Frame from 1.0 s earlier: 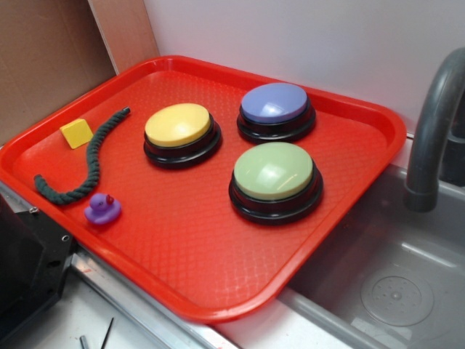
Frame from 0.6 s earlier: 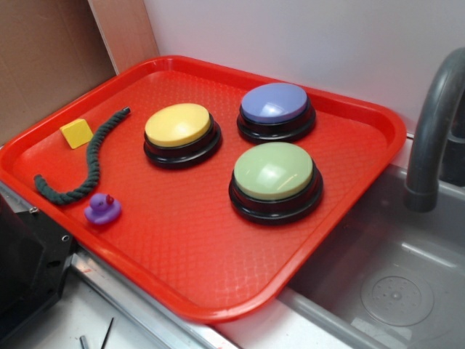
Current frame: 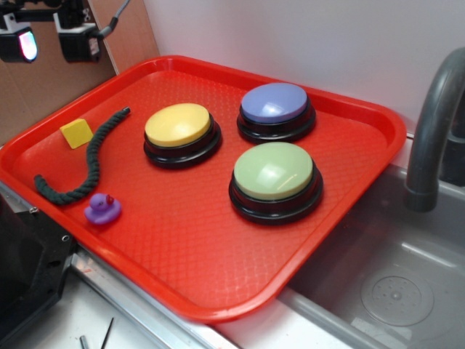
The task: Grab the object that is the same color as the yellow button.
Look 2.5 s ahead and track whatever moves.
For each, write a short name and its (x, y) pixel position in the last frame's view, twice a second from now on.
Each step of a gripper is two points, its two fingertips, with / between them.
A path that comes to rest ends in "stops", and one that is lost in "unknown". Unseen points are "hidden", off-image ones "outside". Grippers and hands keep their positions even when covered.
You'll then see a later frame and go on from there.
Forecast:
yellow cube: (76, 133) (76, 133) (76, 133) (78, 132) (55, 102) (32, 71)
robot's right gripper: (29, 59)/(82, 58) (27, 96)/(77, 76) (50, 137)/(92, 109) (67, 142)/(107, 121) (55, 128)/(90, 113) (9, 47)/(49, 40)

